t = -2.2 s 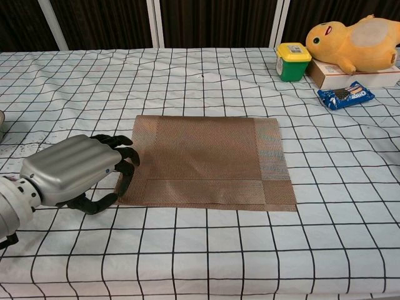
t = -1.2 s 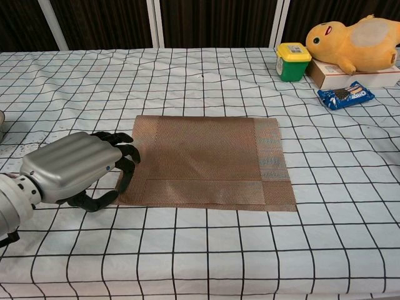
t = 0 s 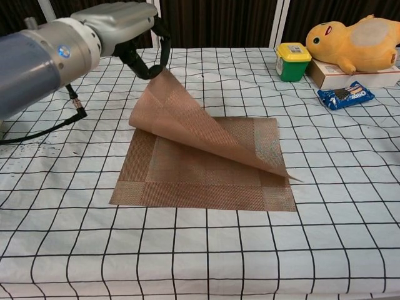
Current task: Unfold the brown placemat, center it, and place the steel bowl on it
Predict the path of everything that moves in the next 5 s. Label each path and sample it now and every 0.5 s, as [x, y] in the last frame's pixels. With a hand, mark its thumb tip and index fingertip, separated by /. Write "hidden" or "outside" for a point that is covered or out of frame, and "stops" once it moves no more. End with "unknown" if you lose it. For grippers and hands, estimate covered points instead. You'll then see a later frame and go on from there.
brown placemat: [202, 153] [209, 133] [208, 138] [206, 144] stops
left robot hand: [159, 69]/[163, 65] [166, 40]/[170, 34] [153, 40]/[158, 20] [146, 45]/[154, 8] [138, 51]/[150, 0] [124, 56]/[141, 0] outside outside outside outside outside
right robot hand: outside outside outside outside outside outside outside outside [363, 187]/[308, 128] [324, 208]/[274, 151] [303, 215]/[259, 160]

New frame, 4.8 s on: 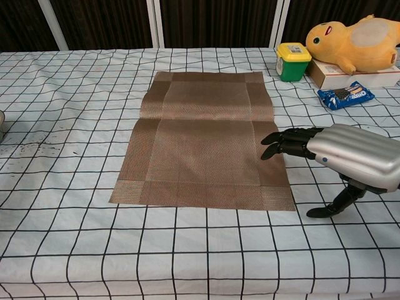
brown placemat: [206, 144] [206, 144] [202, 142] [201, 140] [200, 139] [198, 139] [197, 137] [195, 134] stops
right robot hand: [308, 214]/[262, 157] [296, 216]/[254, 165] [288, 212]/[250, 162] [284, 211]/[251, 163] [281, 210]/[247, 159] [277, 211]/[244, 157] [274, 208]/[243, 154] [263, 193]/[236, 142] [256, 184]/[236, 150] [255, 181]/[245, 166] [255, 179]/[253, 174]

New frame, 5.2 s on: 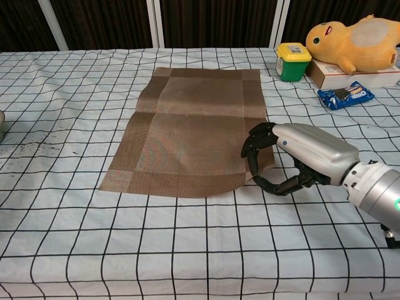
brown placemat: [196, 134] [211, 143] [247, 157] [281, 156] [304, 141] [318, 131] [319, 129] [315, 132] stops
right robot hand: [256, 178]/[255, 174] [287, 173]/[287, 168] [352, 162]/[351, 157] outside outside outside [396, 63]/[392, 56] outside outside outside outside

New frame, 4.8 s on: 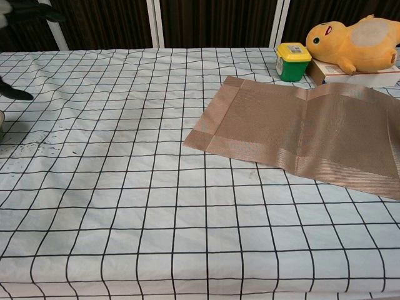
brown placemat: [314, 134] [314, 134] [314, 134] [314, 134] [314, 134] [314, 134] [315, 134] [315, 133] [305, 136] [280, 145] [266, 157]
left robot hand: [31, 97]/[64, 19] [132, 123]/[172, 68] [165, 144]/[205, 95] [179, 146]/[220, 101] [182, 148]/[227, 104] [191, 146]/[234, 103] [205, 136]/[242, 100] [206, 129]/[217, 117] [190, 124]/[196, 117] [163, 137]/[170, 129] [148, 172]/[155, 164]

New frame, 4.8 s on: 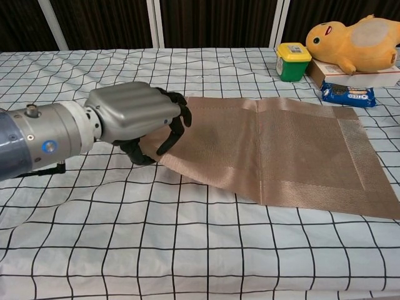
brown placemat: [270, 153] [261, 164] [254, 170] [250, 172] stops
steel bowl: [2, 123] [2, 123] [2, 123] [2, 123] [2, 123] [2, 123] [2, 123] [2, 123] [2, 123] [21, 113] [57, 92]
left robot hand: [152, 161]/[159, 152] [142, 188]/[149, 180] [132, 201]/[140, 193] [128, 219]/[181, 172] [75, 181]/[130, 125] [34, 149]/[84, 93] outside outside outside outside [28, 93]/[34, 84]

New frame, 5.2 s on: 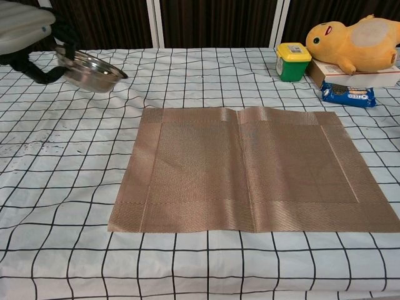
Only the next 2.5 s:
steel bowl: [90, 70] [197, 98] [241, 129] [234, 138] stops
left robot hand: [64, 70]/[69, 61] [169, 97]/[176, 88] [220, 127]/[226, 119] [197, 176]/[215, 148] [130, 142]/[164, 76] outside

